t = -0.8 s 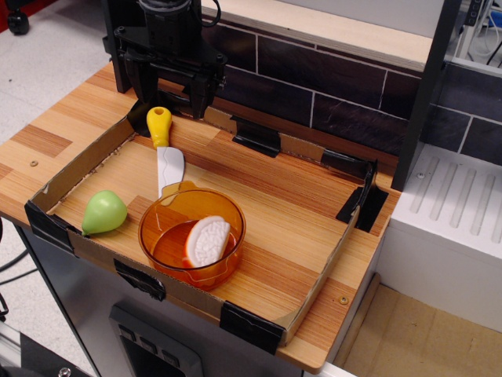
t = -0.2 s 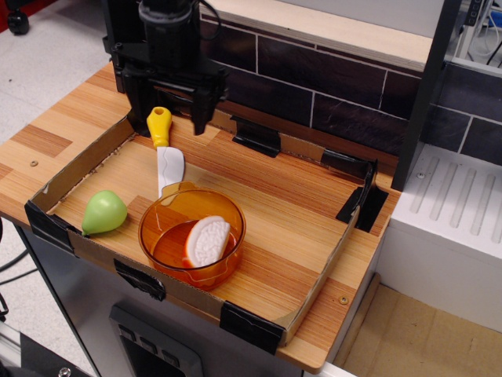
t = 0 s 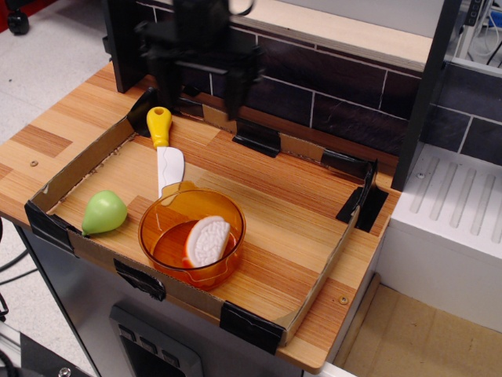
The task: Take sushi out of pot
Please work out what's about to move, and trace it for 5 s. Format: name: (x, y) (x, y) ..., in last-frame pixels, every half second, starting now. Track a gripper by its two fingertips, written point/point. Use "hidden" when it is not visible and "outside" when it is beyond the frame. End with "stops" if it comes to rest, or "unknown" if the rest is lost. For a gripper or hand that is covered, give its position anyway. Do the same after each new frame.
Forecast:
salmon sushi toy: (206, 244) (206, 244) (206, 244) (206, 245) (202, 245) (191, 245) (207, 226) (231, 202) (255, 178) (280, 178) (282, 182)
black robot gripper: (171, 104)/(231, 119) (178, 152)/(244, 174) (171, 192)/(236, 212) (163, 221)/(226, 240) (159, 234)/(221, 252) (163, 242)/(210, 256) (184, 223)/(227, 235) (208, 199)/(251, 210) (233, 175)/(276, 184) (256, 173)/(301, 183) (246, 177)/(305, 189)

